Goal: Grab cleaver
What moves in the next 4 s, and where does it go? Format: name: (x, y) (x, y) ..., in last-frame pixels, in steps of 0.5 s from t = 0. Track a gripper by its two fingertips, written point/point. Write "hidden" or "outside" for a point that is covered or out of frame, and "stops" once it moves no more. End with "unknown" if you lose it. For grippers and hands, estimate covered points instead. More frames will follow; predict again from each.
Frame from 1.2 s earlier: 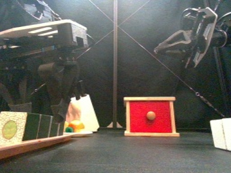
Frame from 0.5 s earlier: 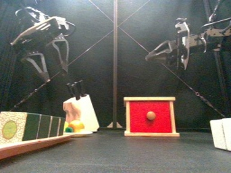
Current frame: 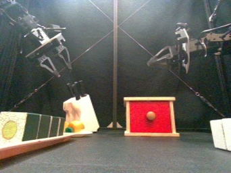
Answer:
black-handled cleaver: (77, 96) (77, 96) (77, 96) (81, 96) stops
robot's left gripper: (58, 73)/(71, 67) (57, 86)/(70, 84) (58, 88)/(70, 87) (67, 90)/(80, 90) (70, 86)/(83, 84) (70, 90)/(83, 88) (71, 90)/(81, 89) stops
robot's right gripper: (152, 58)/(153, 62) (155, 58)/(156, 62) (154, 50)/(155, 55) (155, 47)/(155, 53) stops

